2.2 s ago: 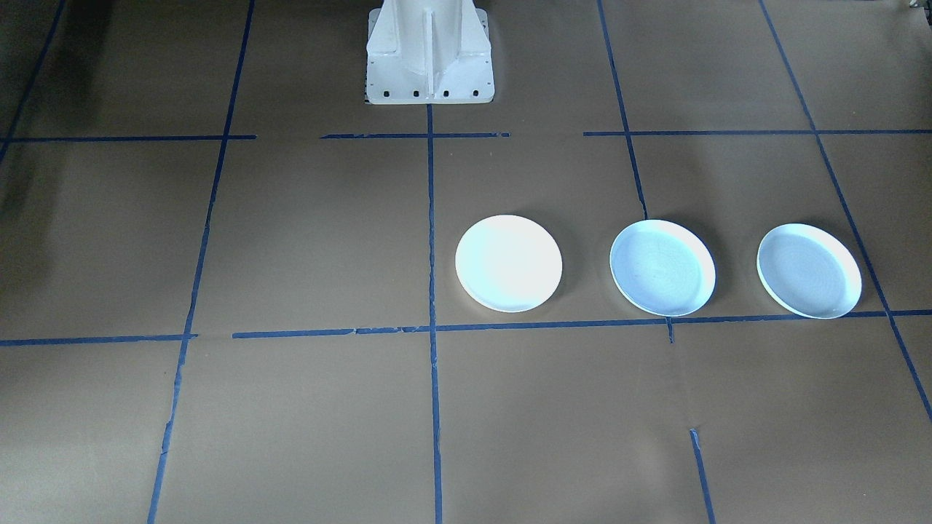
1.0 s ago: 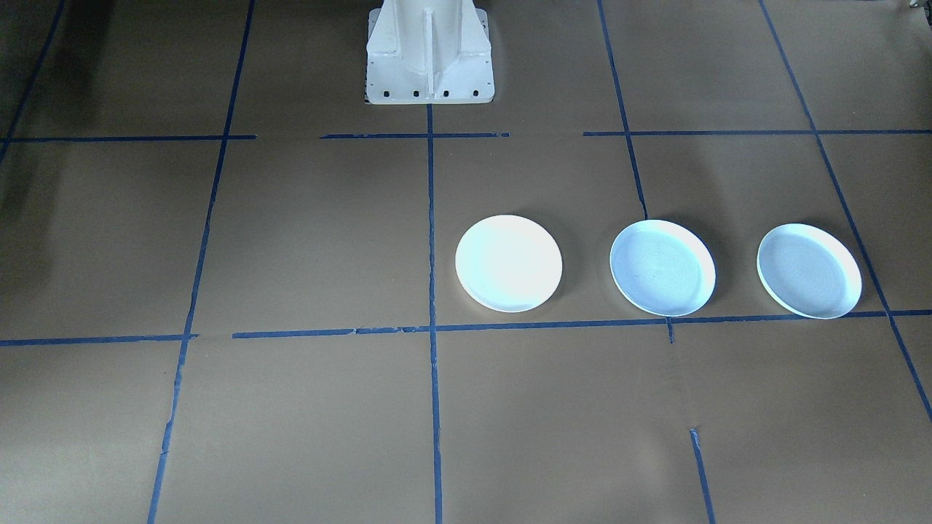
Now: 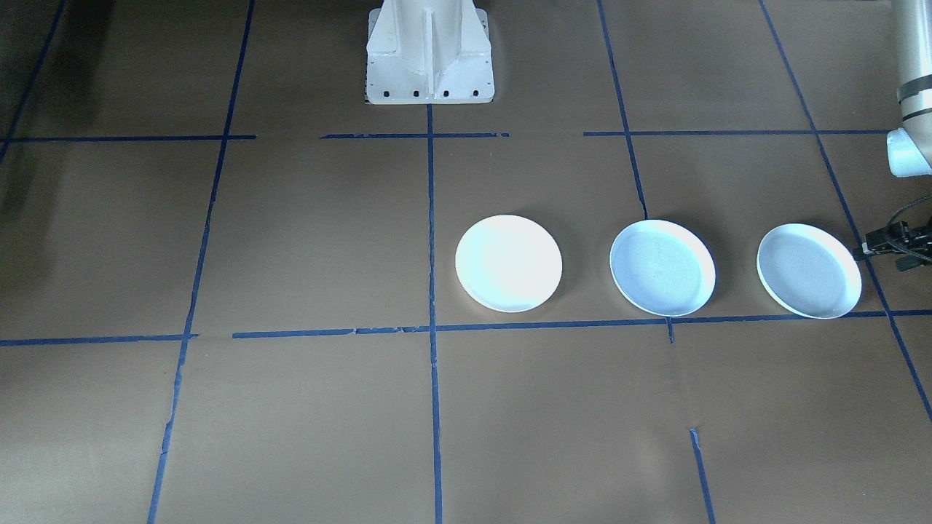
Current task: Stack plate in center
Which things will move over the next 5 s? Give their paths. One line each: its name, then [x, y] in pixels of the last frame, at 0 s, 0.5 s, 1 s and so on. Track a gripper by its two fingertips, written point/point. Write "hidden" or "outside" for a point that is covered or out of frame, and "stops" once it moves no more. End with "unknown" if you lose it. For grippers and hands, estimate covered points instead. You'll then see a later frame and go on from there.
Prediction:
light blue plate: [810, 271] [810, 271] [810, 271] [810, 271] [810, 271] [799, 267] [788, 262] [762, 260] [717, 262] [684, 263] [667, 262]
black gripper: [855, 253]/[866, 255] [847, 257]/[859, 260] [845, 263]/[857, 266] [846, 271]/[858, 272] [840, 271]/[847, 272] [834, 268]/[840, 270] [829, 264]/[833, 268] [807, 263]/[810, 267] [761, 264]/[765, 267] [728, 264]/[732, 267] [710, 262]/[715, 265]

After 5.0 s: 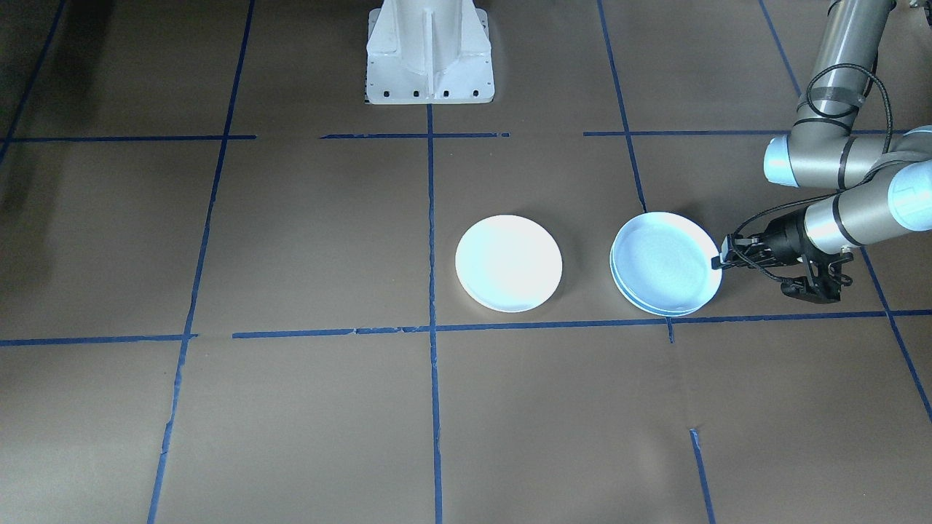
black gripper: [711, 262]/[715, 265] [706, 260]/[716, 264] [701, 258]/[716, 264] [677, 253]/[696, 260] [611, 246]/[631, 253] [568, 246]/[588, 251] [551, 250]/[571, 255] [547, 254]/[563, 258] [549, 257]/[560, 260] [551, 260]/[557, 263] [563, 267]/[568, 270]

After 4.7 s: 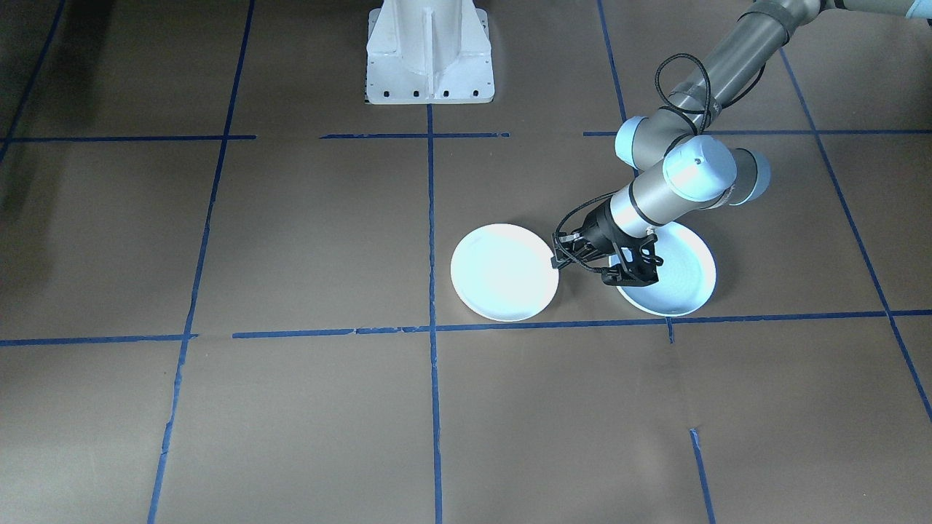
white plate: [505, 272] [521, 282] [555, 284] [623, 271] [665, 260] [670, 255] [673, 259] [675, 262] [671, 264] [668, 265] [664, 266]
black gripper: [552, 261]/[556, 263] [570, 270]/[574, 274] [605, 273]/[610, 277] [675, 263]/[679, 267] [717, 255]/[721, 258] [722, 251]/[725, 255] [724, 255]/[728, 259] [731, 257]/[735, 262] [762, 255]/[770, 259] [793, 254]/[805, 256] [821, 252]/[836, 253]

